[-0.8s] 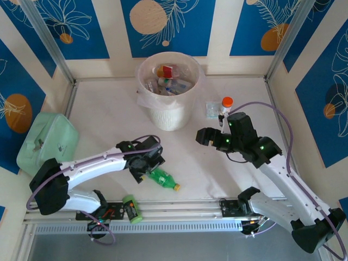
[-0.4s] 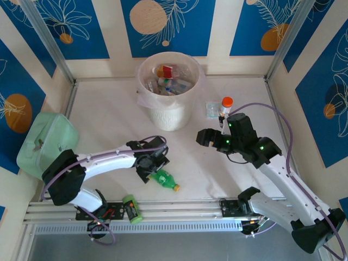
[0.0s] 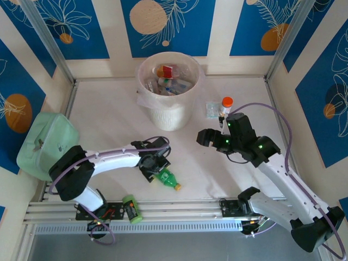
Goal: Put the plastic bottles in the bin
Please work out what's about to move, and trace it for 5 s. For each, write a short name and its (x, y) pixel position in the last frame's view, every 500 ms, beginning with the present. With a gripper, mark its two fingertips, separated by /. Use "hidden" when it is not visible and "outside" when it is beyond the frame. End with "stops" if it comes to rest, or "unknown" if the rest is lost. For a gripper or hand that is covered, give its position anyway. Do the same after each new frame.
green plastic bottle with yellow cap: (164, 176) (164, 173) (165, 132) hidden hidden (177, 84) stops
robot's left gripper: (155, 177)/(165, 168) (156, 170)/(165, 163) (157, 114)/(169, 112) (175, 69)/(189, 76) (176, 56)/(186, 66) (168, 56)/(184, 74) (118, 56)/(145, 62) (88, 134)/(109, 132) (91, 132)/(110, 129) (96, 126)/(115, 125) (99, 125)/(118, 124)
robot's right gripper: (199, 138)/(213, 143) (202, 137)/(216, 142) (208, 133)/(221, 140) (207, 134)/(219, 142) (198, 139)/(210, 146) (199, 139)/(211, 146) (211, 123)/(227, 130) (231, 134)/(251, 141) (247, 135)/(265, 144) (225, 123)/(243, 126) (224, 121)/(241, 123)

